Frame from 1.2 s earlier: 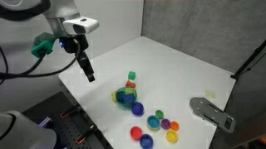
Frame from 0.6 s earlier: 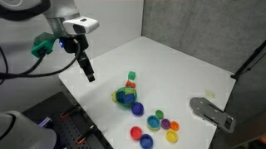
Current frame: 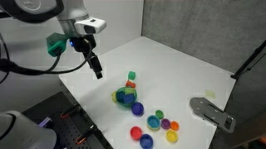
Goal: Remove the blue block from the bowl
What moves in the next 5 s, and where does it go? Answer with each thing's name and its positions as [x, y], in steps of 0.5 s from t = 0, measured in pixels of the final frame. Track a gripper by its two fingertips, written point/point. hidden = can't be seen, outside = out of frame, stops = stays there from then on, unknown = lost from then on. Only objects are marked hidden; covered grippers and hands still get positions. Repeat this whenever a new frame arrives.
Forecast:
blue block: [129, 99] [129, 99] [129, 99] [129, 99] [129, 99] [129, 100] [131, 97] [136, 92] [152, 89] [163, 90] [164, 91]
gripper: [99, 79]/[93, 69] [116, 77]/[108, 68] [127, 86]/[120, 77] [132, 96]/[125, 86] [134, 101]/[127, 93] [133, 100]/[130, 97] [132, 97]/[132, 96] [140, 89]/[139, 88] [152, 84]/[151, 83] [155, 85]/[150, 79] [149, 80]/[142, 72]

